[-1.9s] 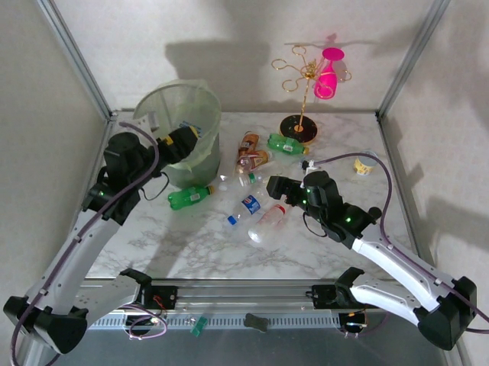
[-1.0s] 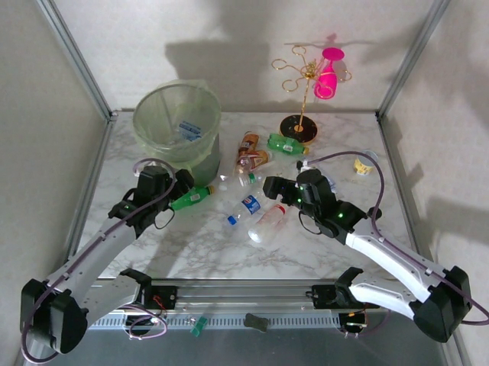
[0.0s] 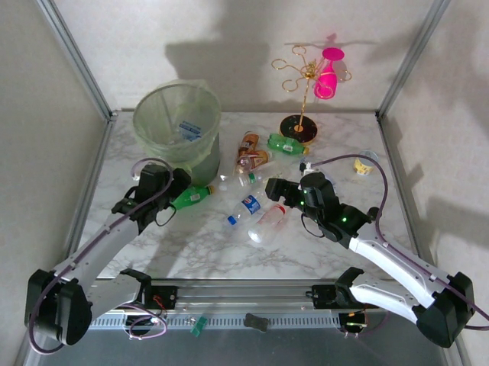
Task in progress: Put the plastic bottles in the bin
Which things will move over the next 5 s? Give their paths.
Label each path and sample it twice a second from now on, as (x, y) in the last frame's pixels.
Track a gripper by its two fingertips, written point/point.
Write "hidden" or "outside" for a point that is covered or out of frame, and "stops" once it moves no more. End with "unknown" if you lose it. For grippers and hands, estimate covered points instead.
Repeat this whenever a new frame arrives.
green soda bottle with yellow cap: (189, 197) (189, 197) (189, 197) (188, 197) (186, 197) (193, 204) (201, 214) (201, 206) (197, 165) (189, 125) (178, 107)
robot's left gripper: (167, 193)/(183, 177) (178, 207)/(187, 186) (181, 208)/(191, 186) (182, 203)/(188, 189) (178, 199)/(184, 187) (179, 205)/(187, 194) (190, 218)/(202, 209) (192, 208)/(205, 200) (192, 165)/(204, 162) (176, 120)/(190, 117) (167, 113)/(179, 105)

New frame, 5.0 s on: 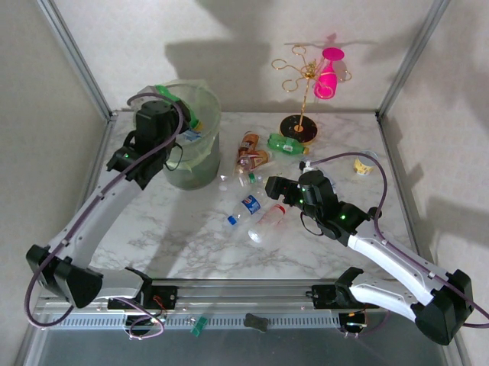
green soda bottle with yellow cap: (178, 107) (196, 128) (205, 125) stops
clear water bottle with white cap: (319, 178) (319, 178) (319, 178) (319, 178) (319, 178) hidden (319, 178) (319, 178) (318, 179) (321, 178) (319, 162)
robot's left gripper: (166, 113)/(179, 105) (171, 126)/(191, 114) (166, 123)/(190, 109) (186, 147)/(206, 146) (184, 160)/(206, 161) (187, 155)/(208, 156) (182, 155)/(204, 156) stops
robot's right gripper: (271, 181)/(295, 186) (270, 182)/(294, 187) (270, 182)/(294, 187) (268, 178)/(292, 183) (265, 175)/(290, 181) (270, 167)/(297, 172) (287, 174)/(313, 179) (300, 161)/(326, 165) (304, 168)/(322, 167) (312, 170)/(322, 170) (315, 151)/(325, 152)

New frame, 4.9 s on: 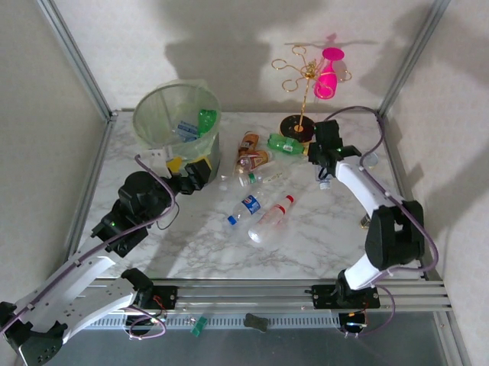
clear water bottle with white cap: (323, 165) (304, 149) (276, 159) (267, 172) (260, 183) (259, 180) (229, 153) (180, 108) (168, 106) (178, 127) (179, 130)
robot's left gripper: (181, 158)/(205, 157) (195, 157)/(218, 156) (221, 140)/(238, 146) (250, 149)/(266, 158) (259, 150)/(269, 153) (262, 151)/(271, 155) (229, 127)/(240, 129) (138, 75)/(152, 69) (148, 80)/(161, 75) (167, 107)/(185, 103) (153, 99)/(178, 88)
robot's right gripper: (316, 153)/(326, 154) (298, 141)/(308, 142) (271, 153)/(278, 150) (262, 166)/(267, 161) (257, 175)/(263, 170) (258, 172)/(264, 167) (257, 171)/(273, 163) (261, 171)/(279, 164) (262, 173)/(282, 165) (263, 178)/(282, 170) (263, 177)/(283, 170)

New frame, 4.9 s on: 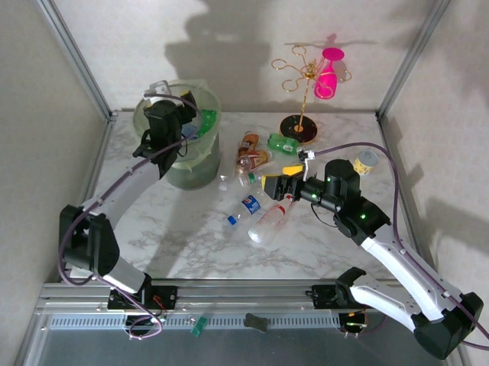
green soda bottle with yellow cap: (287, 145) (287, 145) (287, 145) (287, 145) (287, 145) (287, 145) (287, 145) (287, 145) (292, 146) (301, 141) (286, 149)
robot's left gripper: (158, 102)/(184, 93) (139, 105)/(161, 93) (186, 134)/(203, 134) (195, 164)/(214, 167) (199, 166)/(217, 169) (199, 167)/(217, 171) (199, 168)/(218, 172) (199, 168)/(218, 172) (204, 169)/(222, 175) (204, 170)/(223, 177) (202, 154)/(225, 162)
robot's right gripper: (263, 178)/(282, 170) (263, 176)/(283, 170) (267, 162)/(291, 162) (291, 145)/(307, 158) (305, 148)/(310, 163) (305, 150)/(306, 166) (306, 145)/(304, 160) (305, 145)/(303, 155) (312, 147)/(311, 153) (323, 139)/(323, 143) (312, 136)/(314, 138)

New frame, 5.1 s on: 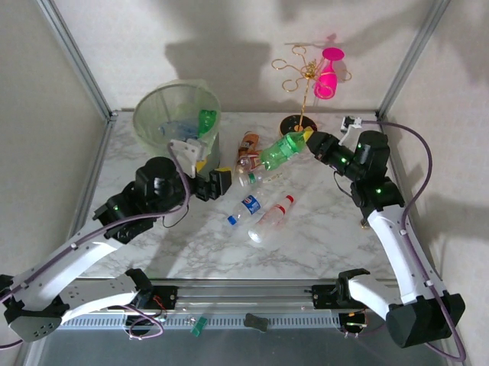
green soda bottle with yellow cap: (283, 150) (261, 172) (251, 189) (272, 234) (284, 269) (268, 267) (274, 268) (273, 212) (265, 195) (259, 184) (255, 191)
robot's left gripper: (207, 159)/(230, 169) (231, 174)/(254, 188) (244, 182)/(260, 194) (250, 188)/(258, 192) (244, 188)/(255, 193) (226, 177)/(239, 181) (220, 175)/(234, 179) (225, 176)/(241, 182) (247, 189)/(259, 199) (257, 191)/(267, 200) (261, 191)/(267, 196)
robot's right gripper: (307, 136)/(309, 138) (277, 155)/(279, 155) (267, 163)/(268, 163) (271, 162)/(273, 163) (282, 180)/(293, 183) (254, 241)/(279, 238) (263, 257)/(277, 255) (263, 197)/(277, 199) (259, 163)/(270, 166) (250, 168)/(257, 170) (244, 176)/(251, 177)

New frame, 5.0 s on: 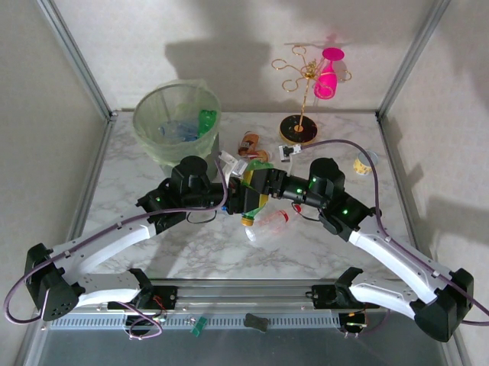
green soda bottle with yellow cap: (255, 191) (239, 168) (196, 112) (182, 98) (183, 110) (185, 119) (186, 125) stops
robot's left gripper: (261, 191)/(267, 196) (248, 173)/(256, 177) (195, 108)/(208, 106) (175, 98)/(187, 91) (177, 117)/(187, 110) (170, 124)/(186, 112) (155, 106)/(174, 89) (171, 134)/(191, 128) (183, 163)/(202, 162) (173, 162)/(193, 160) (174, 162)/(194, 160)
robot's right gripper: (244, 176)/(251, 177) (262, 163)/(280, 165) (282, 161)/(302, 160) (278, 164)/(301, 165) (277, 167)/(301, 167) (278, 167)/(302, 167) (278, 165)/(302, 166) (263, 176)/(287, 179) (273, 204)/(290, 217) (236, 203)/(260, 194) (238, 207)/(256, 189)

